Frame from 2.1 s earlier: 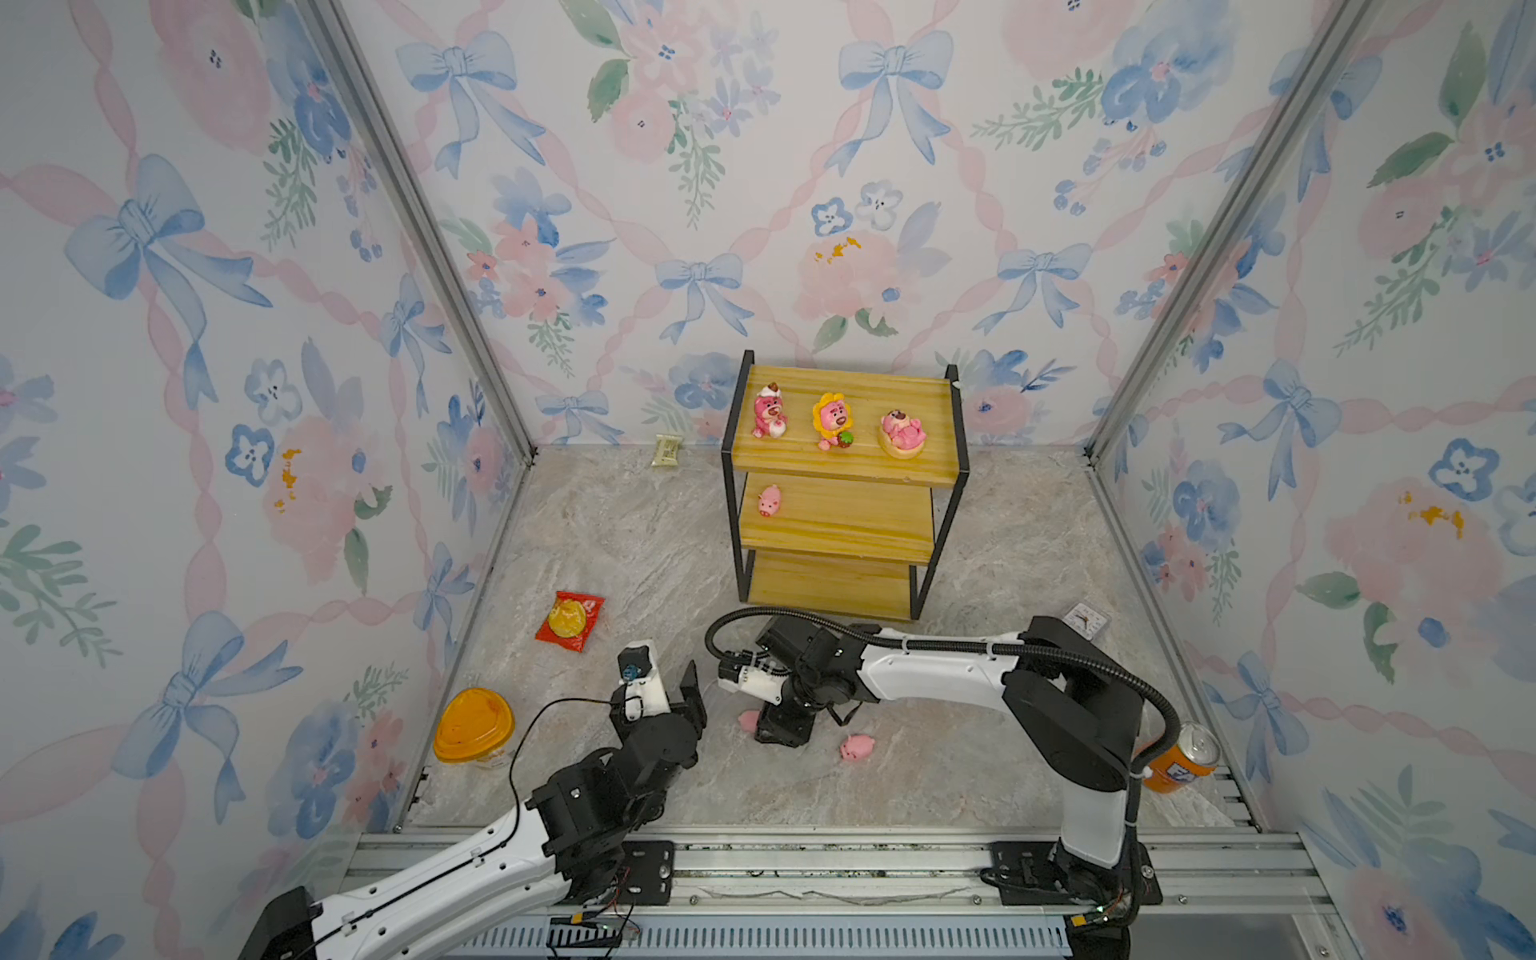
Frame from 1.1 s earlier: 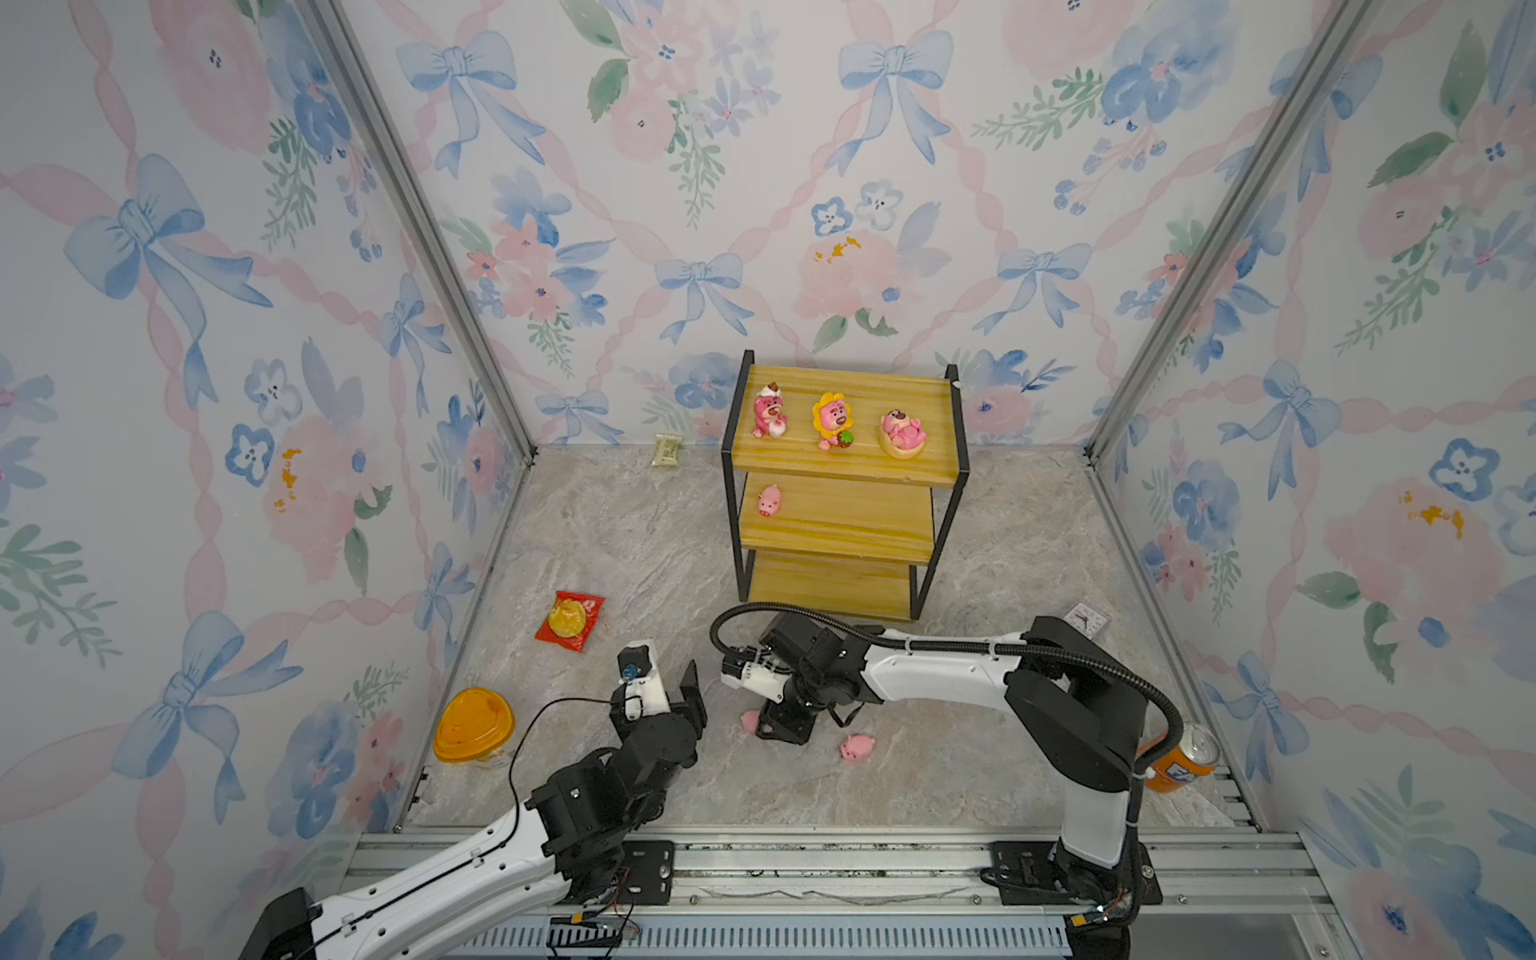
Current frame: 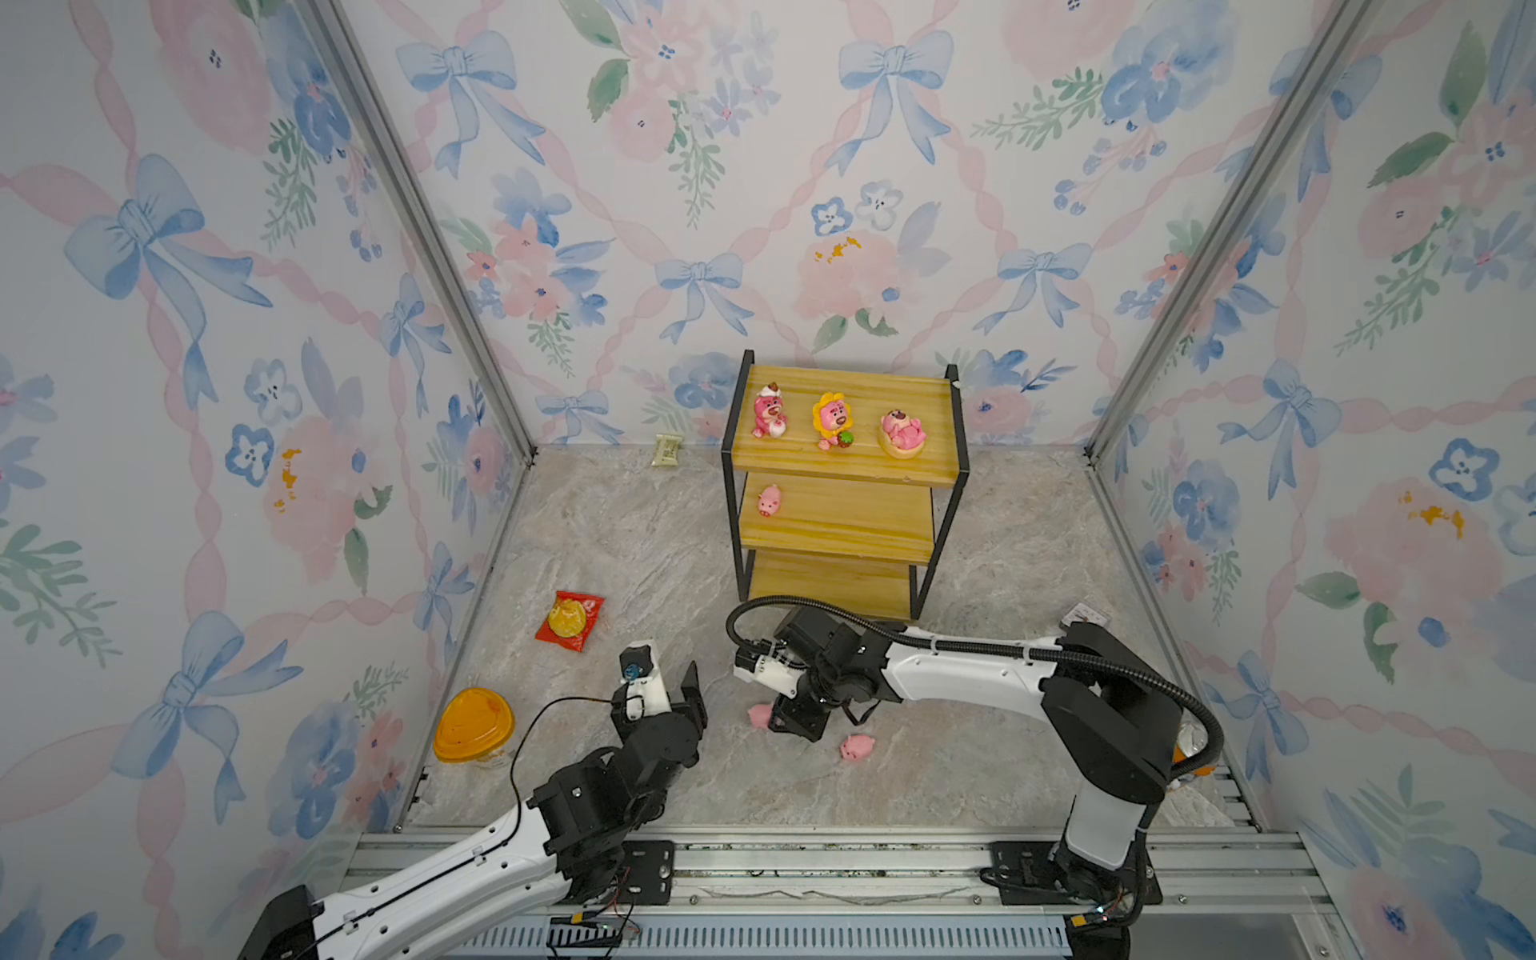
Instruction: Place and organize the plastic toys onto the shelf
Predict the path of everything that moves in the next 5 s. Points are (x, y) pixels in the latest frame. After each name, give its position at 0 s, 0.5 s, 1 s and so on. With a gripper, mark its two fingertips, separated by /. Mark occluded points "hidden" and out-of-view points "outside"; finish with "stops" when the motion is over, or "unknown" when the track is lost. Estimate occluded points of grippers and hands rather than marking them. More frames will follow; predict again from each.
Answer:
pink toy pig: (761, 715) (789, 645) (817, 575) (830, 535) (828, 533) (830, 538) (829, 531) (827, 526) stops
robot's left gripper: (650, 670)/(694, 666) (655, 668)/(698, 664) (669, 661)/(713, 661) (669, 653)/(712, 654) (670, 651)/(713, 653) (669, 652)/(713, 654) stops
robot's right gripper: (772, 727)/(778, 714) (786, 669)/(795, 657) (822, 581)/(834, 573) (833, 550)/(846, 543) (829, 549)/(842, 543) (832, 551)/(845, 547) (828, 543)/(841, 540) (817, 550)/(830, 548) (822, 538)/(833, 538) stops

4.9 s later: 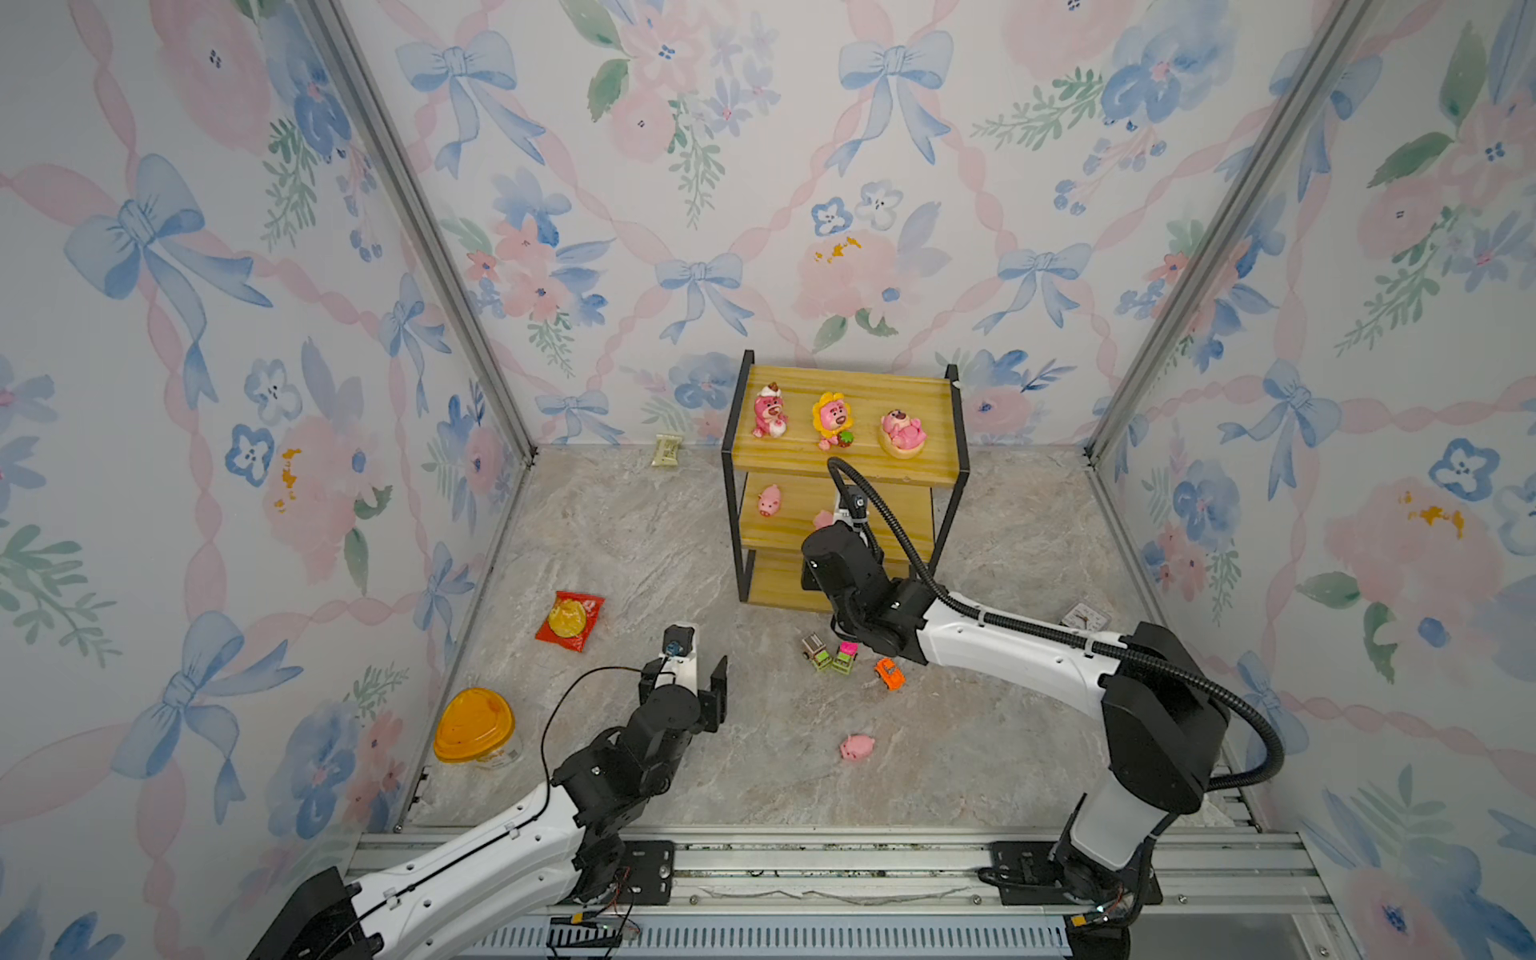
robot's left gripper: (682, 652)/(725, 660) (681, 650)/(724, 658) (680, 650)/(723, 657) (680, 649)/(723, 656) (680, 649)/(723, 656) (681, 649)/(723, 656) (680, 648)/(723, 655) (681, 648)/(724, 655) (704, 659)/(744, 669) (785, 693)/(816, 725) (837, 723)/(860, 763)
robot's right gripper: (823, 534)/(836, 535) (819, 529)/(832, 530) (816, 525)/(833, 526) (811, 524)/(841, 526) (809, 525)/(847, 527) (810, 528)/(852, 528) (825, 536)/(873, 535) (850, 568)/(901, 560) (861, 649)/(904, 632) (930, 655)/(975, 654) (965, 646)/(1009, 653)

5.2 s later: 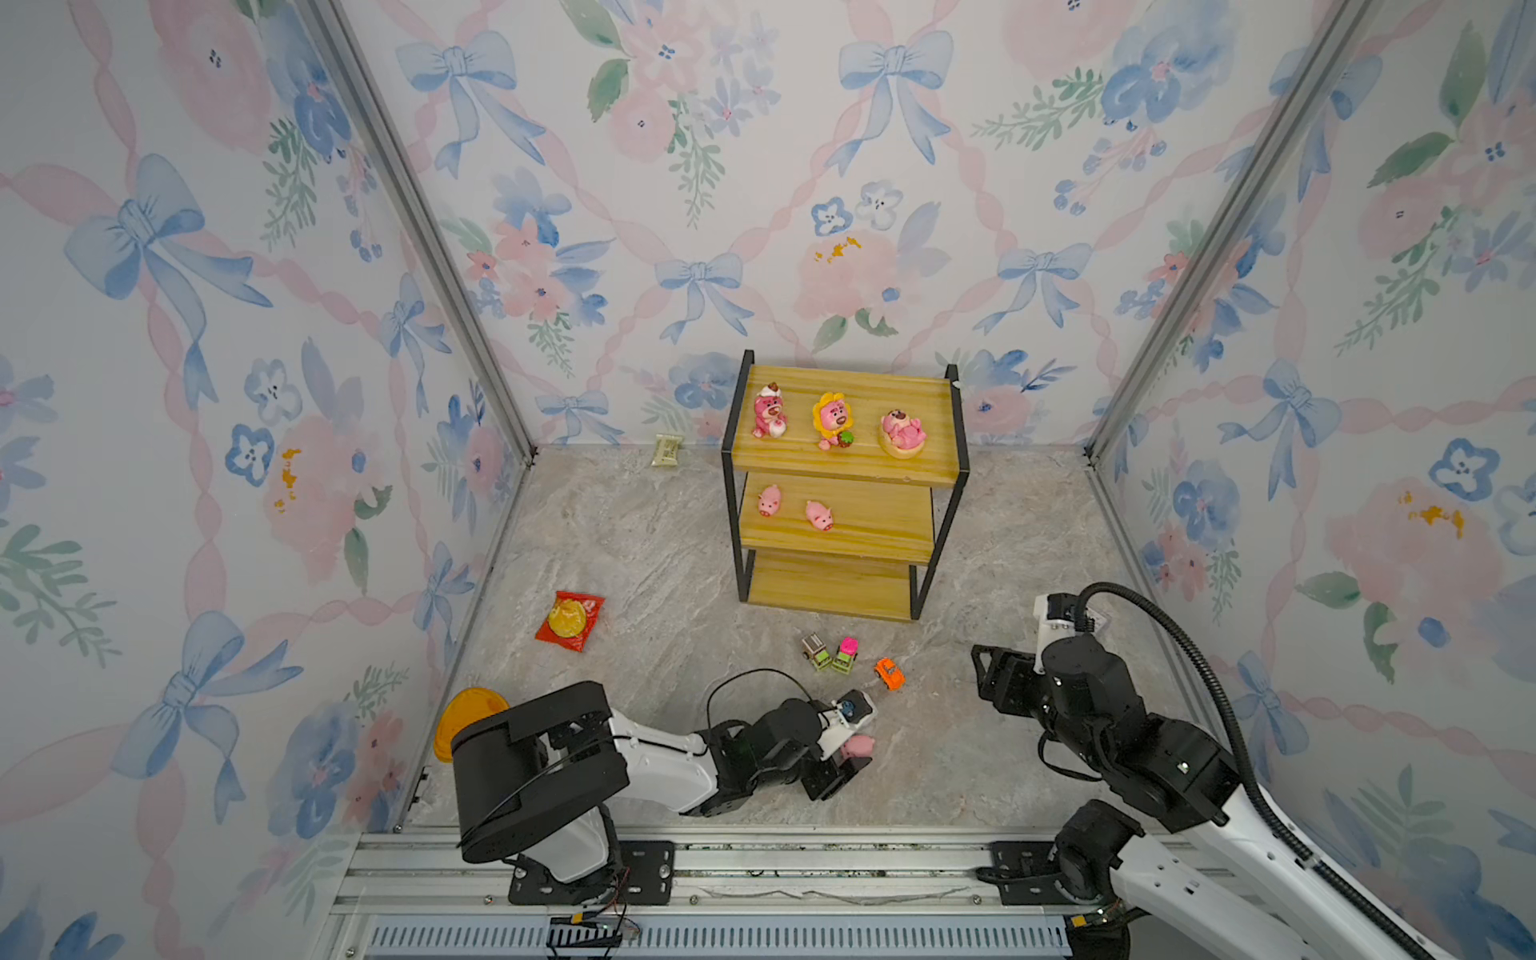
pink toy pig: (857, 746) (858, 746) (858, 746) (856, 745) (858, 740) (885, 682) (907, 588) hidden hidden hidden (886, 535)
robot's left gripper: (846, 723)/(868, 763) (844, 734)/(865, 772) (843, 733)/(861, 765) (844, 733)/(859, 755) (846, 734)/(858, 753) (876, 683)/(891, 701) (889, 574)/(908, 589) (883, 546)/(905, 556) (888, 532)/(911, 540) stops
robot's right gripper: (974, 650)/(1017, 657) (979, 654)/(1022, 662) (979, 654)/(1022, 662) (984, 656)/(1027, 664) (989, 658)/(1032, 667) (997, 658)/(1041, 668) stops

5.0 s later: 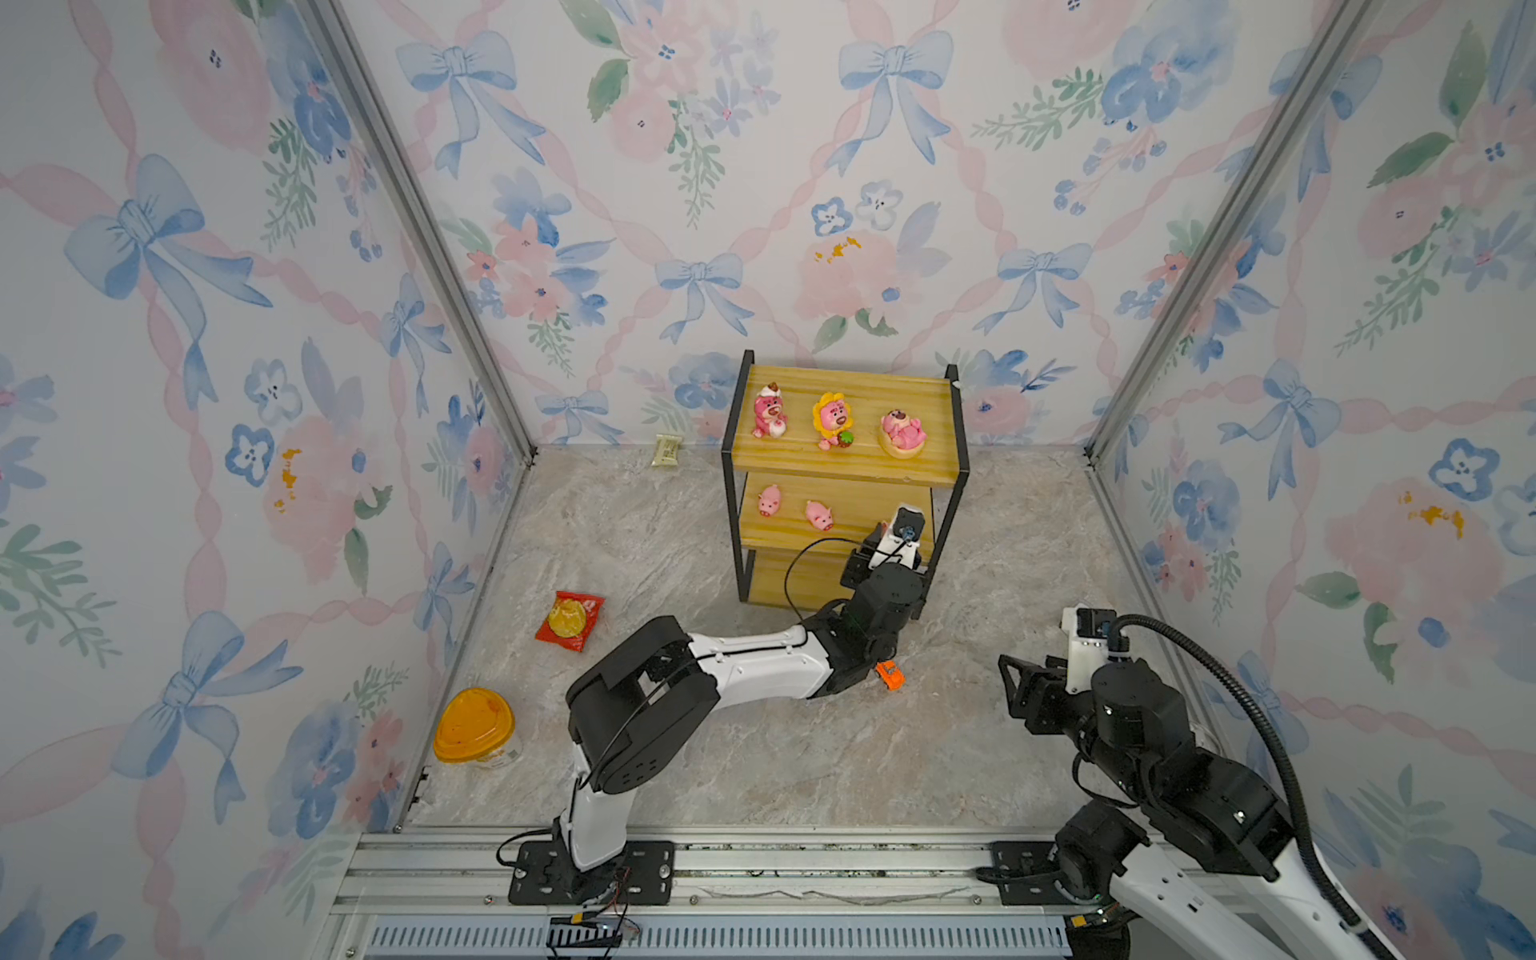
robot's left gripper: (882, 525)/(905, 533) (885, 525)/(907, 533) (884, 518)/(908, 526) (886, 515)/(910, 522) (879, 506)/(905, 513) (879, 502)/(911, 510) (878, 503)/(914, 512) (875, 515)/(911, 524) (857, 526)/(894, 536) (844, 538)/(881, 548) (801, 557)/(840, 565)

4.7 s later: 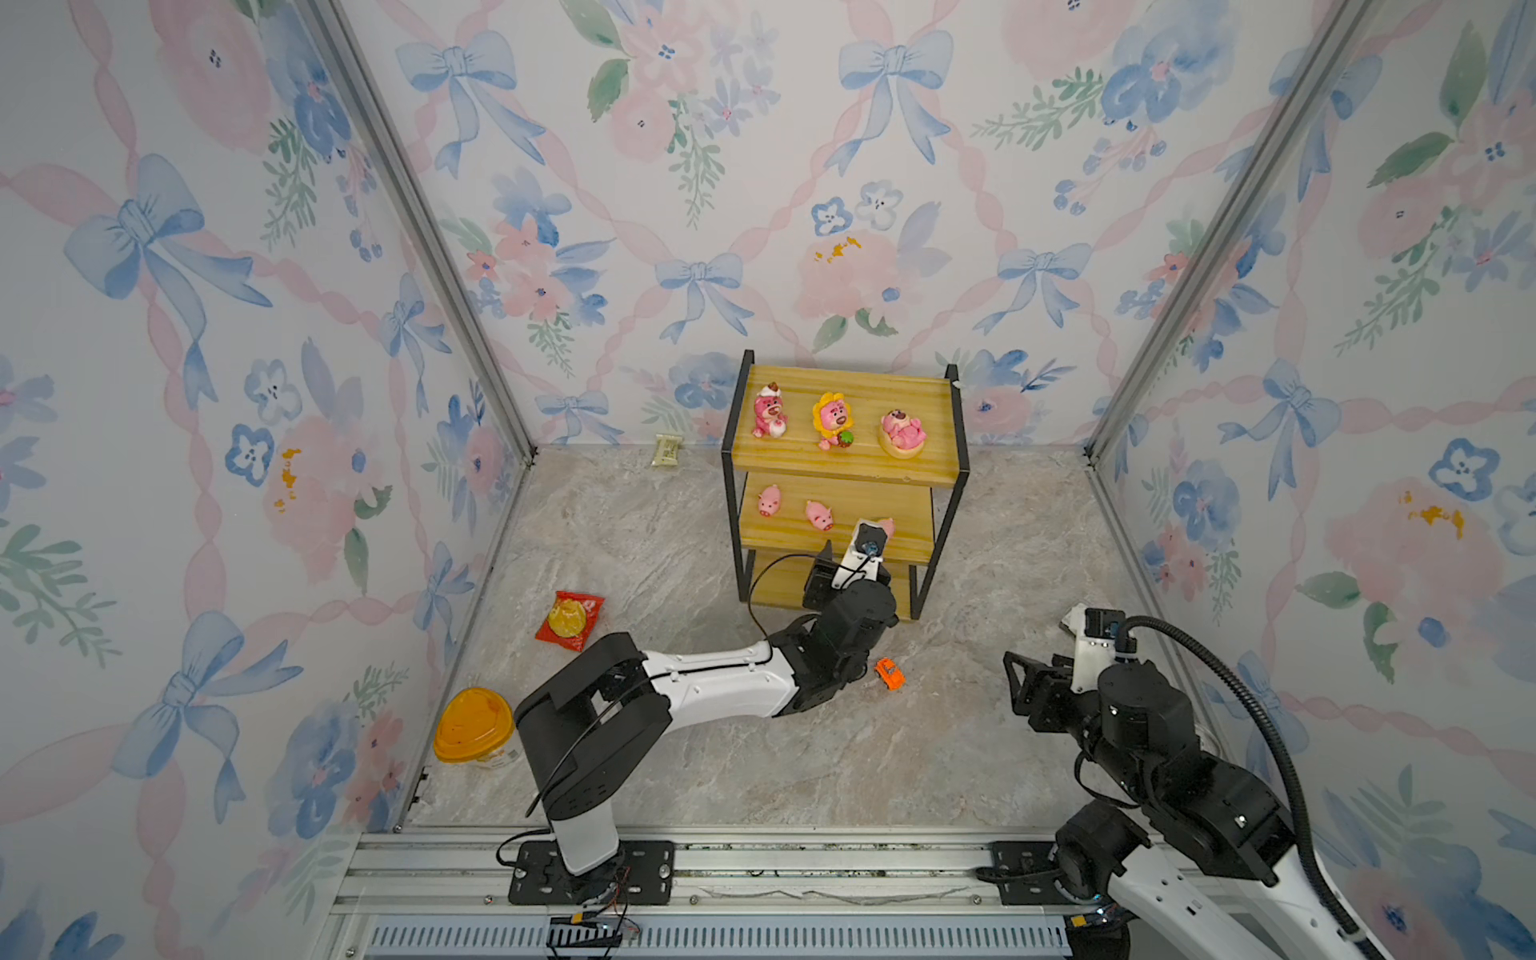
orange toy car: (890, 674) (890, 674) (890, 674) (890, 674) (890, 674) (890, 674) (889, 673) (887, 669) (884, 666) (856, 641) (810, 630)
robot's left gripper: (832, 543)/(870, 553) (779, 571)/(818, 578) (738, 601)/(779, 606) (727, 648)/(768, 656) (742, 653)/(783, 662) (738, 655)/(780, 663) (737, 657)/(779, 664) (737, 657)/(779, 665) (737, 659)/(779, 666) (717, 671)/(760, 675) (702, 668)/(746, 671)
robot's right gripper: (1005, 656)/(1052, 659) (1002, 657)/(1048, 660) (966, 658)/(1009, 658) (924, 675)/(962, 676) (887, 691)/(922, 684) (879, 678)/(911, 666) (878, 679)/(906, 668) (877, 681)/(897, 673) (875, 678)/(890, 672) (851, 652)/(865, 646) (799, 644)/(812, 636)

